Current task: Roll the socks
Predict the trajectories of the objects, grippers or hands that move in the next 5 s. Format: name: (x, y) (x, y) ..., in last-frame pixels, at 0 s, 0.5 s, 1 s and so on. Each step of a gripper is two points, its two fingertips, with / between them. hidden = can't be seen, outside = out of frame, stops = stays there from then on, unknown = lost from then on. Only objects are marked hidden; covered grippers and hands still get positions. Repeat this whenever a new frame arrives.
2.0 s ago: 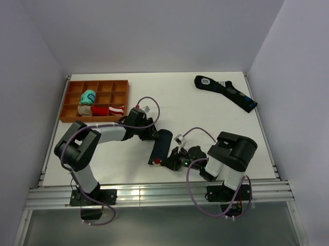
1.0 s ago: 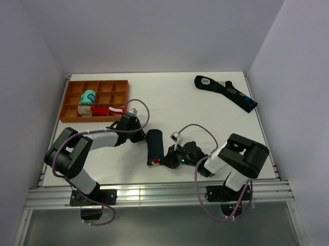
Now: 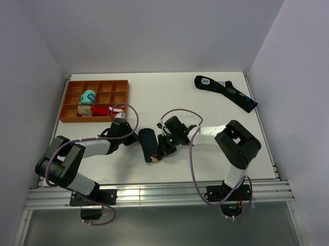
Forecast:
robot's left gripper: (139, 137)/(139, 137) (133, 143)/(138, 141) (141, 150)/(146, 150) (144, 155)/(151, 156) (147, 156)/(152, 157) (149, 156)/(151, 156) (151, 155)/(151, 155) (152, 155)/(153, 155) (151, 155)/(152, 155) stops
robot's right gripper: (158, 158)/(158, 158) (158, 158)/(158, 158) (159, 157)/(159, 157) (159, 157)/(159, 157) (159, 157)/(159, 157) (159, 157)/(159, 157) (159, 157)/(162, 156) (159, 150)/(163, 149) (157, 152)/(161, 149) (152, 159)/(156, 154) (152, 155)/(157, 151)

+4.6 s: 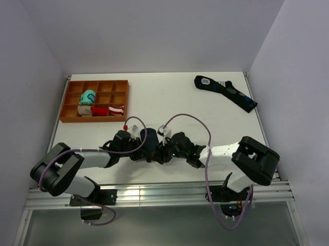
robot's left gripper: (150, 156)/(151, 156) (150, 156)/(151, 156) (149, 156)/(150, 156) (146, 156)/(147, 156) (145, 156)/(145, 156) (143, 156)/(144, 156) (142, 157)/(143, 156) (136, 153)/(139, 151) (132, 152)/(135, 150) (134, 148)/(138, 147) (136, 152)/(142, 151)
robot's right gripper: (151, 158)/(156, 153) (151, 156)/(156, 151) (150, 160)/(156, 154) (150, 161)/(156, 155) (148, 162)/(154, 156) (147, 162)/(153, 157) (148, 160)/(151, 158) (146, 162)/(148, 160) (148, 158)/(149, 157) (148, 158)/(150, 158) (152, 163)/(154, 162)

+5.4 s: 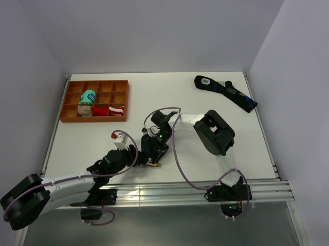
navy sock with red and tan pattern: (151, 150) (151, 151) (151, 151) (151, 151) (150, 151) (150, 151) (150, 151) (149, 152) (147, 153) (147, 156) (147, 156)
robot's left gripper: (141, 153)/(146, 153) (145, 154)/(150, 155) (145, 155)/(150, 155) (146, 154)/(150, 154) (146, 157)/(150, 157) (148, 159)/(152, 159) (146, 161)/(150, 160) (148, 161)/(149, 161) (148, 164)/(148, 164) stops
robot's right gripper: (153, 163)/(155, 163) (153, 164)/(155, 163) (153, 164)/(155, 163) (154, 164)/(155, 163) (154, 164)/(155, 163) (154, 164)/(156, 164) (154, 164)/(156, 163) (154, 163)/(156, 162) (152, 161)/(155, 160) (150, 154)/(153, 152) (155, 159)/(158, 156)

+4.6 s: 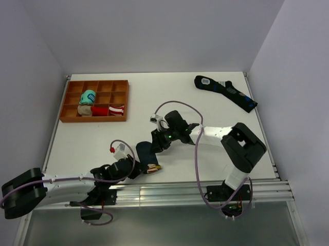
robot's left gripper: (147, 167)/(147, 167) (147, 164)/(147, 164) (146, 162)/(146, 162) (145, 162)/(145, 162) (145, 162)/(145, 162) (145, 162)/(145, 162) (144, 161)/(144, 161) (139, 161)/(141, 159) (133, 160)/(137, 157) (133, 152)/(137, 150) (136, 155)/(141, 154)
robot's right gripper: (150, 152)/(152, 150) (155, 158)/(158, 155) (153, 160)/(156, 156) (151, 162)/(154, 158) (151, 166)/(154, 161) (152, 165)/(154, 161) (149, 163)/(150, 161) (147, 162)/(148, 162) (149, 161)/(150, 161) stops

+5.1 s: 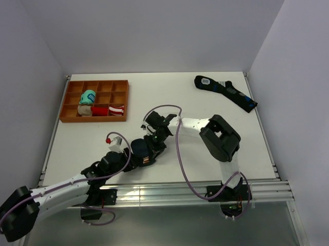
robot's right gripper: (151, 160)/(152, 159) (151, 159)/(152, 159) (151, 159)/(152, 159) (150, 159)/(151, 158) (148, 155)/(151, 153) (148, 145)/(151, 143) (149, 148)/(151, 144) (146, 155)/(149, 151) (146, 156)/(149, 153) (145, 158)/(149, 154) (145, 161)/(148, 156)

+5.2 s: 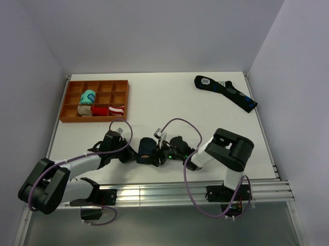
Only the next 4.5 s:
navy sock with red and tan pattern: (147, 151) (147, 151) (147, 152) (149, 152) (151, 154) (153, 155) stops
robot's left gripper: (139, 156)/(139, 156) (139, 156)/(139, 156) (133, 157)/(135, 155) (136, 157)/(140, 155) (137, 156)/(142, 155) (141, 156)/(146, 156) (143, 155)/(148, 155) (144, 160)/(149, 160) (145, 160)/(150, 160) (147, 159)/(151, 159)
robot's right gripper: (145, 161)/(149, 156) (146, 159)/(148, 157) (149, 159)/(151, 158) (150, 159)/(151, 159) (153, 161)/(155, 161) (155, 162)/(156, 162) stops

